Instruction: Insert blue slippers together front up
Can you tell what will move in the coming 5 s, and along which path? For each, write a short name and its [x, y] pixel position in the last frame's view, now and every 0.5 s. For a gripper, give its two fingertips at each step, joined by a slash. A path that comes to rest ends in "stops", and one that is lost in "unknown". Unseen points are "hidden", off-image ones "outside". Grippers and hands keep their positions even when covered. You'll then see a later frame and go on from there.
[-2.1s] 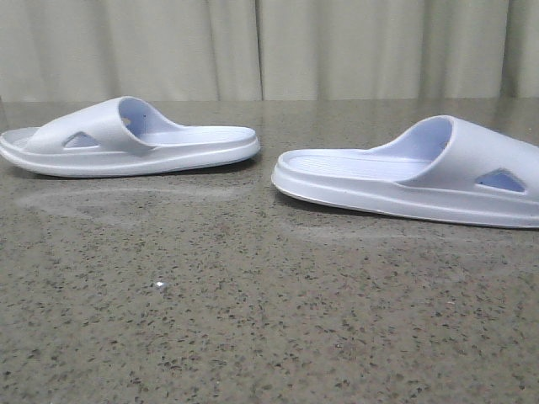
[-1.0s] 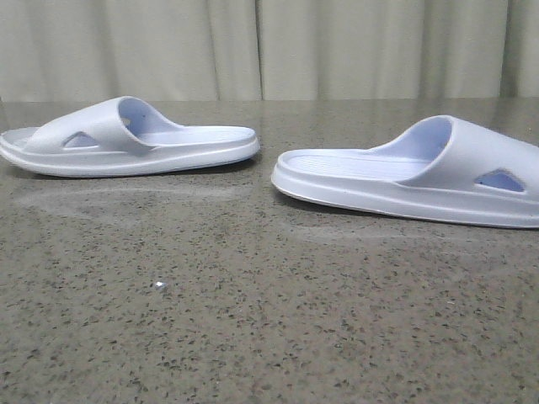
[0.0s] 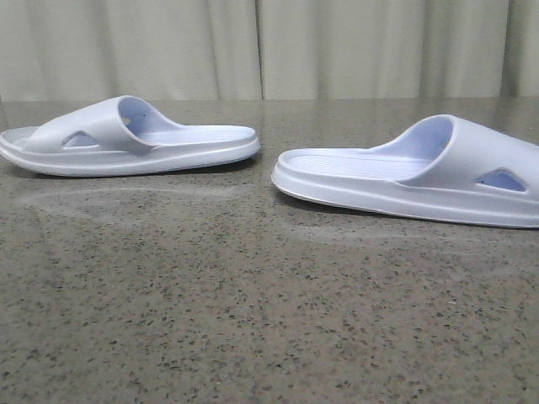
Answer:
light blue slipper: [130, 141] [130, 141] [130, 141] [130, 141] [130, 141] [130, 141] [134, 140] [132, 124] [126, 103] [170, 74] [203, 73]
light blue slipper: [423, 177] [423, 177] [423, 177] [419, 174] [414, 172] [414, 172] [414, 172] [410, 106] [404, 18] [389, 16] [348, 43]
left gripper: outside outside outside outside outside [16, 100]/[3, 151] [48, 111]/[21, 151] [42, 101]/[18, 132] [24, 82]/[3, 109] [69, 60]/[46, 85] [103, 50]/[79, 76]
right gripper: outside outside outside outside outside outside outside outside outside [515, 0]/[537, 22] [467, 25]/[491, 48]

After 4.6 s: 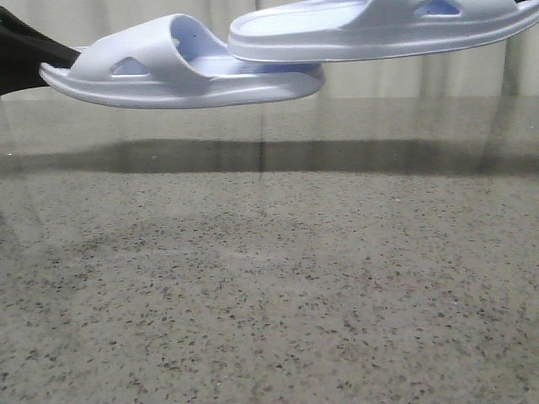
light blue slipper: [182, 69] [209, 74] [193, 106] [194, 118] [198, 126] [202, 134] stops
light blue slipper: [384, 21] [339, 48] [272, 79] [263, 90] [268, 96] [273, 103] stops
left gripper: [80, 56]/[57, 82] [109, 49]/[84, 75] [110, 65]/[86, 86] [112, 76]/[87, 99] [114, 85]/[88, 112] [115, 94]/[89, 125] outside outside outside outside outside
right gripper: [515, 0]/[537, 22] [456, 31]/[480, 55] [362, 63]/[387, 79] [367, 66]/[389, 86] [396, 62]/[414, 88] [424, 58]/[440, 90] outside outside outside outside outside

